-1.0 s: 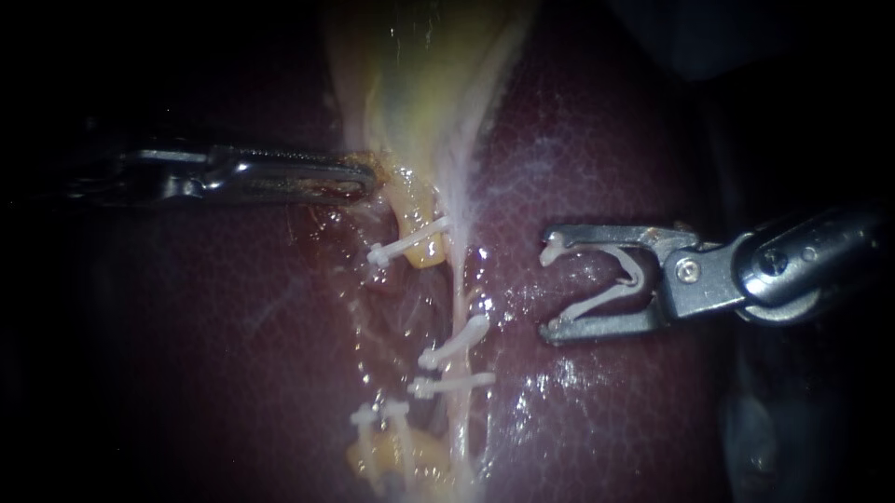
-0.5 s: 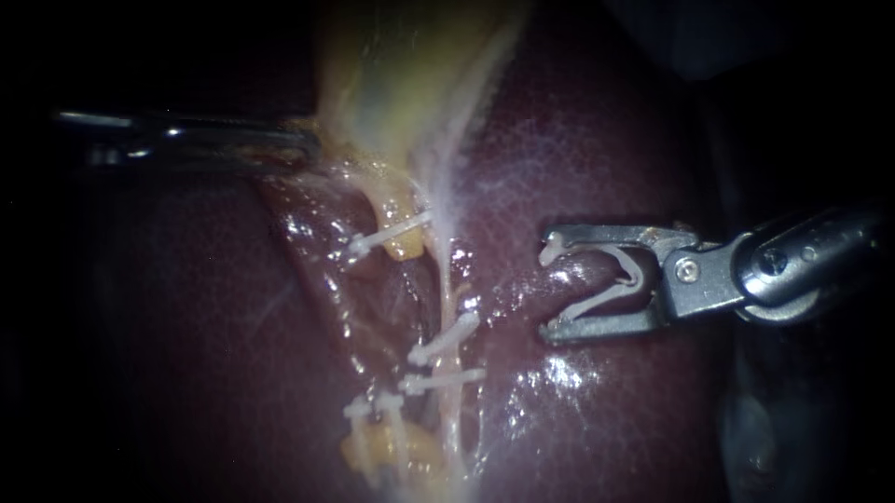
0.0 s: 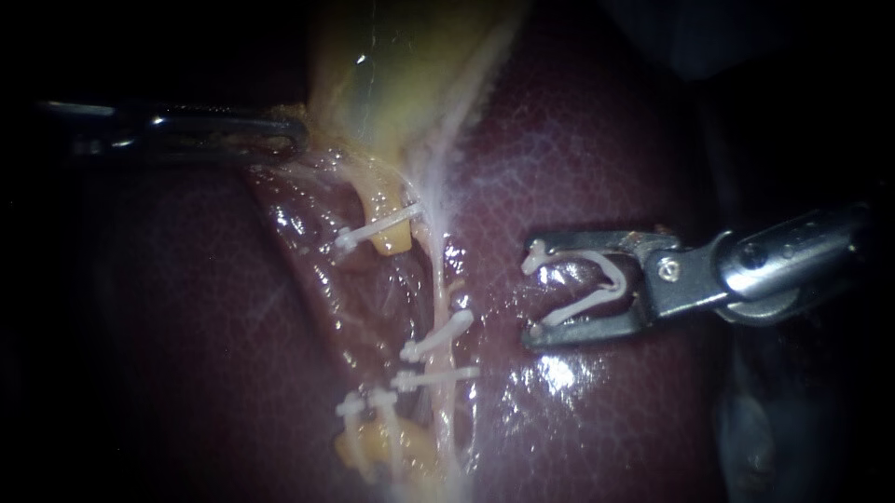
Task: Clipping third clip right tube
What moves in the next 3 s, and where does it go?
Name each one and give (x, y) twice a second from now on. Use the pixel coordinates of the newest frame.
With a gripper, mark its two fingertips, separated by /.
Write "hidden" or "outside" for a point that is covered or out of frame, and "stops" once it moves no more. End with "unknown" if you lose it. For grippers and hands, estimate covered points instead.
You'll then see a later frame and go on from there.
white surgical clip: (575, 282) (524, 277) (495, 277) (473, 286) (449, 285) (430, 280) (427, 266)
right gripper: (529, 240)/(524, 340) (481, 245)/(468, 321) (455, 253)/(448, 313) (437, 264)/(429, 322) (412, 267)/(407, 316) (388, 262)/(387, 312) (380, 252)/(385, 297)

